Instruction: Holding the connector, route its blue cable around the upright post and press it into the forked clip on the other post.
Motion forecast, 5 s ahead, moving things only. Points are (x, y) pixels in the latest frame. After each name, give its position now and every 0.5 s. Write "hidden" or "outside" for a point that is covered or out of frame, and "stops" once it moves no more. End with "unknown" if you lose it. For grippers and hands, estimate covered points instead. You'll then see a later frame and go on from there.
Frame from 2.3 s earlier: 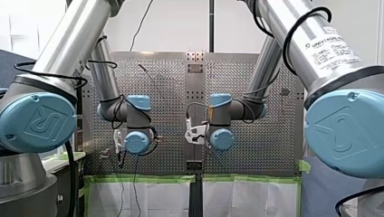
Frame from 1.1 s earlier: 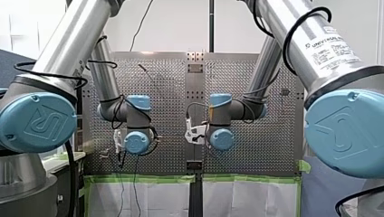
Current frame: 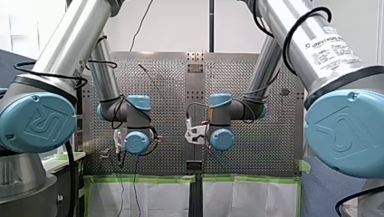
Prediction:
blue cable with connector: (136, 171) (136, 171) (136, 171) (136, 171) (136, 172) (134, 176) (134, 177) (133, 177) (133, 176) (134, 167) (135, 159)
robot's left gripper: (151, 132) (151, 132) (151, 132) (151, 132) (151, 132) (149, 143) (149, 144) (149, 144) (146, 139) (145, 127) (144, 111)
robot's right gripper: (206, 128) (206, 128) (206, 128) (206, 128) (206, 128) (202, 139) (202, 141) (202, 141) (197, 146) (193, 131) (190, 105)

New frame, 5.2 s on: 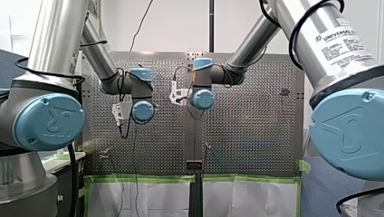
blue cable with connector: (136, 156) (132, 146) (127, 136) (124, 130) (126, 128) (126, 128) (126, 131) (127, 135) (130, 137) (133, 139) (136, 141)
robot's left gripper: (143, 104) (136, 85) (128, 70) (123, 52) (127, 54) (125, 63) (121, 68) (126, 73) (127, 77) (130, 78) (130, 82)
robot's right gripper: (189, 96) (186, 86) (182, 76) (180, 63) (182, 48) (183, 44) (182, 52) (182, 64) (183, 72) (183, 86) (184, 95)

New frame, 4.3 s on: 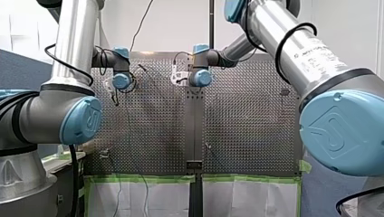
blue cable with connector: (132, 138) (135, 141) (139, 143) (144, 145) (148, 146) (151, 144) (152, 142) (153, 140) (153, 139) (153, 136) (154, 134)
robot's left gripper: (129, 78) (130, 79) (131, 86) stops
robot's right gripper: (183, 80) (183, 91) (185, 101) (186, 122) (195, 148) (204, 162) (214, 177) (221, 198) (226, 196) (228, 183) (234, 176)

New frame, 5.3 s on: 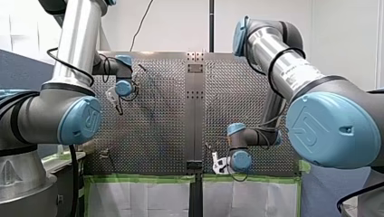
robot's left gripper: (131, 87) (131, 87) (131, 88) (131, 88) (131, 88) (131, 90) (128, 92) (121, 77) (122, 54) (126, 25) (129, 40)
robot's right gripper: (234, 166) (235, 149) (234, 133) (234, 138) (240, 146) stops

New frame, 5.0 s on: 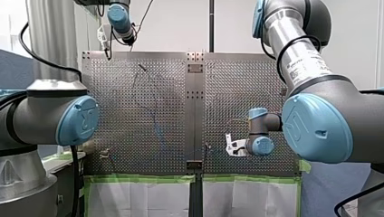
robot's left gripper: (129, 40) (128, 51) (127, 52) (127, 52) (133, 50) (144, 57) (145, 72) (151, 70) (150, 81) (145, 81) (149, 79)

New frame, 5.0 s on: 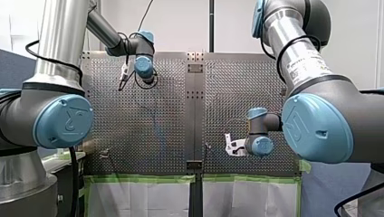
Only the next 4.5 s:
robot's left gripper: (149, 79) (152, 78) (149, 78) (146, 80) (150, 80) (148, 81) (151, 97) (153, 111) (153, 127) (156, 144)

